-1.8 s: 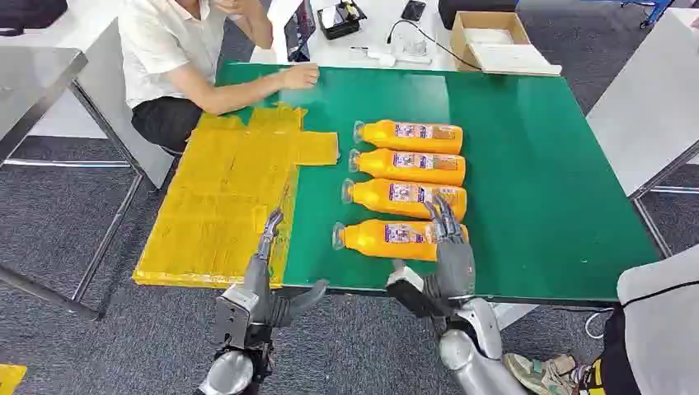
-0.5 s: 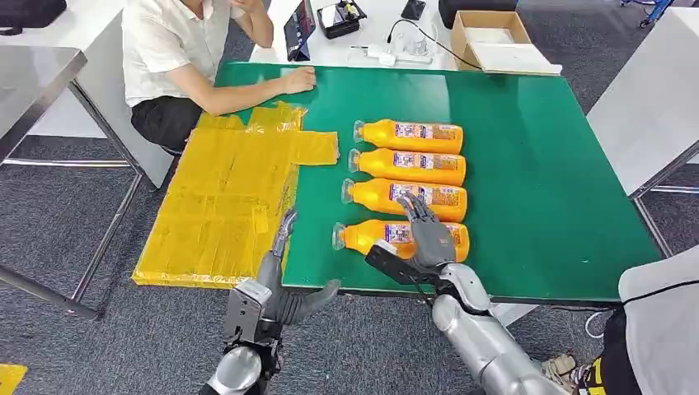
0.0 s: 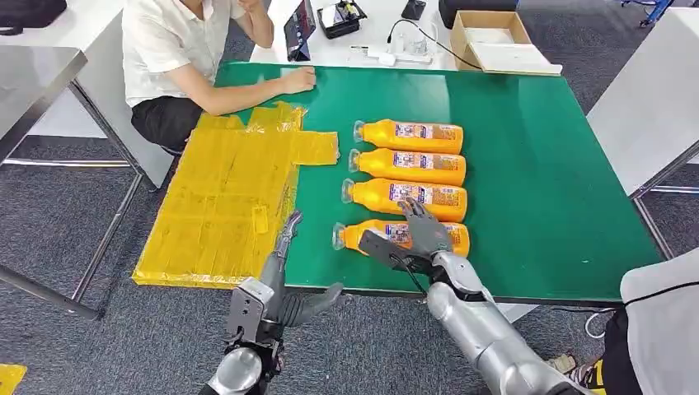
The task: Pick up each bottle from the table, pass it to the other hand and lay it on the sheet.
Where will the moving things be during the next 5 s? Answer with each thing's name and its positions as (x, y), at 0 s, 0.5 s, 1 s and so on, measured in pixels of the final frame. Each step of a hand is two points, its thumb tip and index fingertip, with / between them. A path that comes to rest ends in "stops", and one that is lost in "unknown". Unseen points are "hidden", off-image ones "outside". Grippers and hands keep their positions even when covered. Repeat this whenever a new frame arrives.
orange detergent bottle: (404, 239) (404, 239) (404, 239) (412, 243) (427, 249) (446, 254) (454, 251) (432, 244) (394, 246) (345, 247) (309, 254)
left robot hand: (340, 286)/(299, 213) (340, 286)/(299, 213) (338, 286)/(298, 214) (333, 288)/(291, 218) (325, 290)/(282, 222) (320, 288)/(274, 221) (318, 287)/(273, 220) (314, 287)/(276, 226) (313, 295)/(288, 233) (315, 294)/(291, 237) (320, 291)/(292, 233)
right robot hand: (377, 245)/(399, 202) (377, 247)/(394, 206) (378, 249)/(395, 209) (387, 255)/(406, 213) (406, 264)/(424, 221) (433, 274)/(447, 235) (446, 272)/(457, 235) (430, 270)/(440, 230) (395, 275)/(403, 229) (351, 280)/(356, 228) (326, 289)/(322, 235)
human hand on the right: (237, 2)/(230, 0) (237, 2)/(230, 0) (239, 3)/(231, 0) (240, 6)/(233, 0) (242, 9)/(235, 0) (243, 11)/(236, 1) (242, 13)/(236, 2) (230, 15)/(224, 3) stops

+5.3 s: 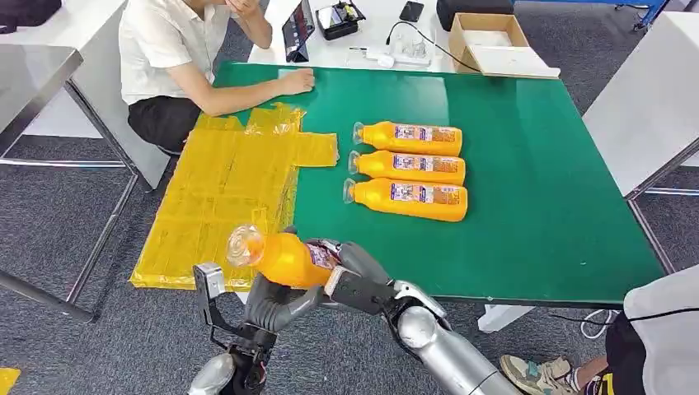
orange detergent bottle: (295, 260) (283, 260) (281, 259) (268, 262) (262, 250) (238, 223) (236, 223) (237, 224) (245, 224) stops
left robot hand: (323, 289)/(293, 229) (318, 278)/(291, 220) (316, 276)/(289, 220) (295, 271)/(281, 233) (287, 253)/(270, 218) (255, 249)/(248, 194) (260, 244)/(249, 197) (267, 241)/(255, 199) (284, 246)/(279, 190) (300, 238)/(283, 184) (272, 225)/(232, 186)
right robot hand: (319, 296)/(309, 241) (308, 297)/(298, 240) (306, 298)/(297, 239) (291, 309)/(282, 236) (300, 324)/(300, 224) (322, 325)/(302, 212) (321, 320)/(300, 209) (319, 315)/(297, 206) (320, 312)/(300, 207) (327, 313)/(310, 208) (359, 307)/(375, 201)
human hand on the left: (309, 70)/(315, 77) (309, 70)/(315, 77) (309, 70)/(314, 77) (308, 69)/(314, 76) (309, 69)/(315, 76) (309, 69)/(315, 76) (310, 69)/(315, 77) (310, 70)/(316, 77) (314, 74)/(319, 82) (326, 112)/(332, 121) (361, 191)/(358, 211)
human hand on the right: (230, 10)/(225, 0) (230, 10)/(225, 0) (230, 10)/(224, 0) (227, 10)/(221, 0) (227, 10)/(221, 0) (227, 11)/(222, 1) (227, 12)/(222, 2) (227, 13)/(222, 2) (228, 14)/(224, 4) (234, 19)/(232, 8) (253, 35)/(258, 26)
human hand with red bracelet: outside outside outside outside outside (607, 112)/(584, 120) (608, 111)/(585, 120) (612, 108)/(590, 119) (638, 93)/(616, 102) (679, 47)/(657, 59) outside

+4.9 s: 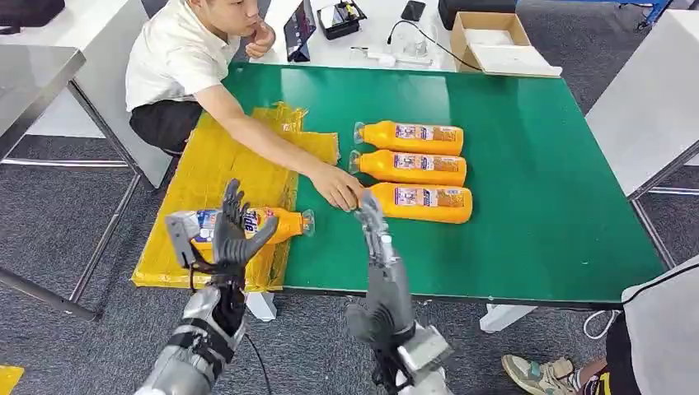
orange detergent bottle: (244, 227) (242, 226) (252, 184) (266, 115) (269, 107) stops
orange detergent bottle: (412, 202) (415, 241) (415, 241) (415, 241) (416, 241) (424, 238) (439, 233) (441, 234) (447, 236) (448, 237) (457, 234)
left robot hand: (275, 218)/(237, 181) (253, 267)/(201, 217) (280, 272)/(228, 228) (294, 278)/(241, 227) (307, 282)/(254, 225) (321, 279)/(272, 220) (327, 279)/(282, 219) (330, 280)/(285, 219) (334, 290)/(292, 229) (334, 297)/(295, 235) (324, 300)/(283, 238)
right robot hand: (352, 308)/(362, 194) (403, 306)/(459, 247) (407, 298)/(450, 242) (410, 283)/(444, 227) (396, 274)/(426, 219) (405, 269)/(435, 217) (418, 254)/(448, 200) (416, 249)/(442, 197) (432, 255)/(455, 206) (446, 259)/(465, 210) (454, 262)/(474, 223)
human hand on the left: (360, 188)/(358, 207) (363, 214)/(359, 232) (303, 163)/(298, 190) (299, 100)/(301, 123) (299, 105)/(303, 125) (295, 134)/(299, 143) stops
human hand on the right: (252, 34)/(257, 25) (259, 43)/(264, 32) (248, 21)/(247, 10) outside outside outside outside outside outside outside outside
human hand with red bracelet: outside outside outside outside (697, 64)/(679, 55) (697, 52)/(687, 40) outside outside outside outside outside

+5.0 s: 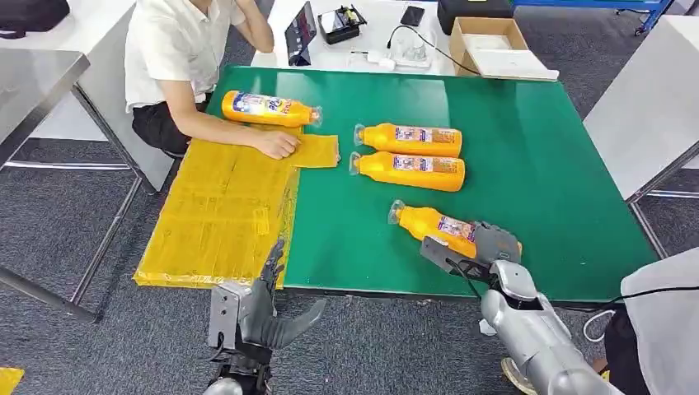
orange detergent bottle: (457, 234) (430, 235) (418, 237) (413, 237) (387, 229) (345, 235) (314, 246) (301, 250) (282, 255) (256, 256) (251, 232)
left robot hand: (324, 300)/(283, 238) (296, 285)/(247, 231) (297, 279)/(254, 231) (299, 270)/(264, 228) (328, 280)/(296, 225) (337, 281)/(308, 226) (334, 270)/(302, 227) (328, 264)/(298, 227) (308, 264)/(287, 228) (284, 264)/(253, 231) (276, 246)/(237, 210)
right robot hand: (454, 262)/(474, 223) (437, 267)/(451, 226) (420, 273)/(438, 232) (410, 273)/(433, 232) (384, 266)/(405, 220) (350, 272)/(360, 219) (330, 284)/(333, 230) (323, 291)/(320, 229) (305, 296)/(305, 222) (303, 293)/(308, 217) (359, 286)/(351, 217)

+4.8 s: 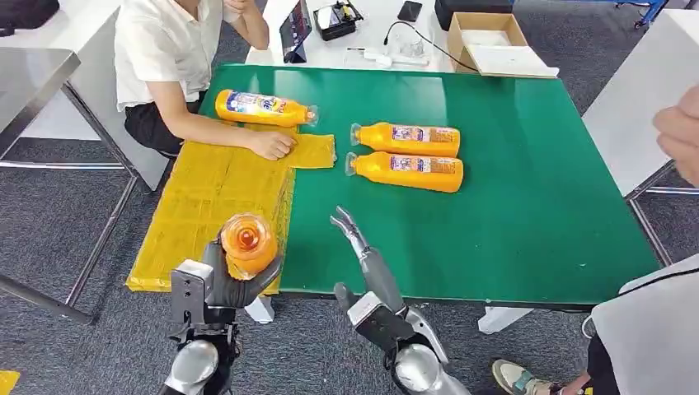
orange detergent bottle: (248, 250) (255, 204) (255, 214) (256, 223) (256, 229) (255, 229) (255, 229) (255, 229) (255, 229) (251, 199) (250, 168)
orange detergent bottle: (406, 171) (406, 171) (406, 171) (406, 171) (407, 171) (407, 170) (407, 169) (416, 195) (425, 221) stops
left robot hand: (280, 260)/(224, 231) (270, 226)/(258, 179) (278, 236)/(270, 184) (287, 245)/(283, 189) (282, 245)/(268, 188) (259, 229)/(212, 178) (238, 218)/(164, 171) (247, 227)/(168, 173) (261, 232)/(187, 173) (277, 234)/(209, 169) (291, 240)/(234, 175)
right robot hand: (339, 286)/(332, 218) (389, 287)/(379, 215) (383, 281)/(372, 212) (377, 274)/(366, 209) (383, 270)/(381, 209) (408, 269)/(430, 212) (435, 264)/(474, 210) (450, 249)/(477, 194) (449, 242)/(465, 192) (449, 244)/(462, 200) (447, 248)/(460, 207)
human hand on the left: (289, 137)/(294, 145) (289, 137)/(294, 145) (290, 137)/(295, 145) (291, 137)/(295, 145) (292, 137)/(296, 145) (292, 137)/(295, 144) (307, 136)/(311, 147) (358, 177)/(355, 192) (370, 199)/(365, 218) (325, 179)/(318, 203) (274, 175)/(266, 199)
human hand on the right: (228, 5)/(224, 0) (229, 5)/(225, 0) (231, 6)/(227, 0) (233, 7)/(228, 0) (234, 7)/(229, 0) (233, 6)/(229, 0) (236, 5)/(232, 0) (251, 10)/(252, 1) (260, 16)/(265, 4) (250, 8)/(249, 2) (240, 2)/(235, 0)
human hand with red bracelet: (682, 100)/(656, 118) (617, 89)/(594, 98) (623, 89)/(600, 99) (630, 89)/(605, 100) (633, 89)/(608, 100) outside outside (671, 51)/(635, 30) (636, 83)/(602, 66) (612, 100)/(587, 82) outside

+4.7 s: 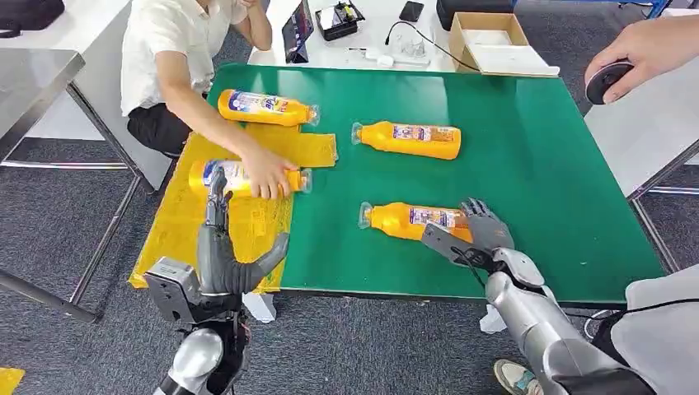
orange detergent bottle: (248, 179) (251, 161) (255, 142) stops
orange detergent bottle: (428, 224) (425, 220) (422, 216) (413, 204) (315, 231) (297, 228) (283, 241) (273, 239) (264, 235) (226, 215) (252, 209)
left robot hand: (285, 235)/(220, 167) (294, 243)/(243, 180) (304, 251)/(267, 193) (301, 283)/(274, 228) (324, 301)/(291, 240) (331, 274)/(297, 226) (313, 256)/(286, 206) (303, 249)/(285, 212) (290, 241)/(275, 210) (239, 210)/(229, 195) (255, 224)/(257, 185)
right robot hand: (450, 245)/(462, 204) (446, 250)/(458, 209) (441, 255)/(454, 214) (415, 252)/(442, 214) (334, 280)/(355, 227) (328, 285)/(341, 220) (312, 287)/(324, 230) (307, 287)/(317, 225) (303, 306)/(310, 227) (285, 342)/(274, 248) (304, 308)/(280, 221)
human hand on the left: (298, 168)/(288, 194) (258, 180)/(252, 203) (219, 192)/(215, 211) (212, 193)/(209, 211) (213, 194)/(210, 213) (212, 195)/(209, 214) (211, 195)/(207, 214) (209, 195)/(204, 214) (202, 193)/(194, 211) (175, 189)/(161, 205) (178, 186)/(161, 202)
human hand with red bracelet: (606, 100)/(587, 81) outside outside outside outside outside outside outside outside (672, 87)/(652, 104) (604, 116)/(579, 132)

